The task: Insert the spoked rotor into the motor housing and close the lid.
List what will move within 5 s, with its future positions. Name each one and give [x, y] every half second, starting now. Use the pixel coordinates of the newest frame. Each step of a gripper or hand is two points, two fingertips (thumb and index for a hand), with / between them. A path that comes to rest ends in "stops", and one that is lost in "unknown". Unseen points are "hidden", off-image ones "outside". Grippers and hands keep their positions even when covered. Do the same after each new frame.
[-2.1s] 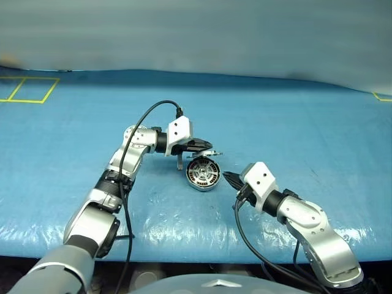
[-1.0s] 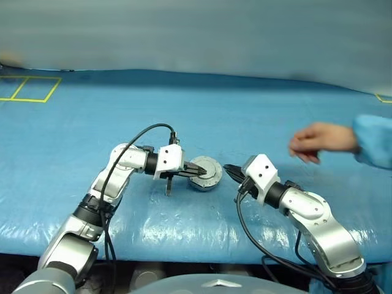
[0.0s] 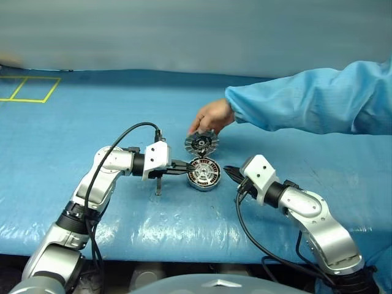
round silver motor lid: [202, 143] [202, 145] [204, 143] [204, 143] [204, 146] [204, 160] [204, 171] stops
left gripper: [195, 170]/[194, 167] [194, 164]/[193, 162] [176, 155]/[176, 153] [190, 137]/[189, 135] [204, 131]/[203, 129] [206, 160]/[205, 158] [207, 181]/[206, 179] [184, 173]/[184, 170] [176, 178]/[176, 176] stops
right gripper: [223, 168]/[225, 166] [211, 171]/[216, 162] [197, 175]/[211, 150] [207, 175]/[214, 164] [217, 174]/[219, 172] [221, 171]/[223, 168] [223, 164]/[226, 160] [200, 173]/[211, 156] [194, 178]/[208, 154] [192, 176]/[204, 157] [191, 176]/[203, 159]
human hand: [198, 132]/[188, 135] [292, 164]/[296, 174] outside outside outside outside outside outside outside outside outside

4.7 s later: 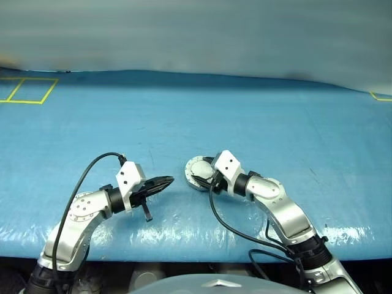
left gripper: [174, 179]/[173, 178] [176, 176]/[175, 174] [178, 176]/[177, 175] [181, 167]/[180, 165] [192, 168]/[190, 166] [195, 170]/[194, 168] [197, 169]/[196, 167] [197, 168]/[196, 167] [196, 168]/[195, 167] stops
right gripper: [191, 175]/[203, 159] [190, 176]/[203, 159] [197, 177]/[208, 160] [192, 174]/[205, 159] [194, 175]/[206, 159] [195, 176]/[208, 159] [191, 175]/[209, 159] [208, 154]/[228, 145] [215, 163]/[230, 162] [214, 167]/[223, 170] [213, 171]/[216, 178]

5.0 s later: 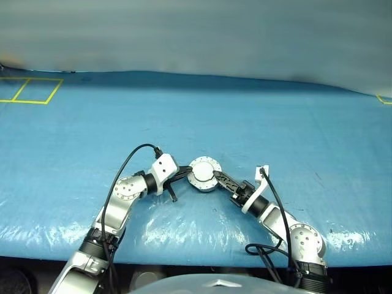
round silver motor housing: [205, 175] [203, 173] [200, 170] [195, 167] [186, 149] [172, 150] [170, 151] [172, 150] [170, 152] [171, 152] [167, 150]
round silver motor lid: [205, 173] [203, 170] [200, 168] [195, 164] [186, 147] [172, 148] [169, 149] [171, 149] [169, 151] [170, 150] [167, 149]
left gripper: [193, 168]/[192, 167] [191, 168]/[190, 167] [187, 168]/[186, 167] [175, 154]/[173, 153] [161, 159]/[157, 158] [171, 155]/[160, 156] [179, 144]/[168, 151] [178, 140]/[171, 149] [171, 140]/[167, 149] [173, 140]/[168, 149] [168, 140]/[165, 148]
right gripper: [213, 171]/[216, 178] [212, 165]/[214, 174] [208, 161]/[211, 171] [205, 157]/[207, 168] [197, 140]/[199, 152] [184, 140]/[188, 151] [182, 140]/[186, 151] [185, 140]/[189, 151] [181, 140]/[186, 151] [183, 140]/[187, 151] [179, 138]/[187, 149]

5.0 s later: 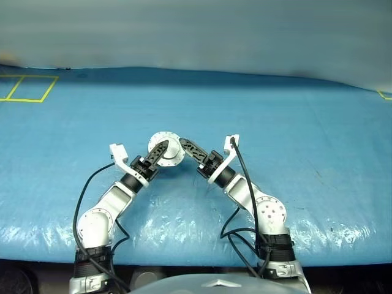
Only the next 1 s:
round silver motor housing: [167, 150] [144, 148] [131, 150]
round silver motor lid: [167, 149] [144, 146] [131, 146]
left gripper: [168, 140]/[165, 148] [146, 138]/[143, 147] [119, 139]/[119, 147]
right gripper: [179, 138]/[187, 149] [183, 140]/[195, 145] [181, 146]/[195, 147]

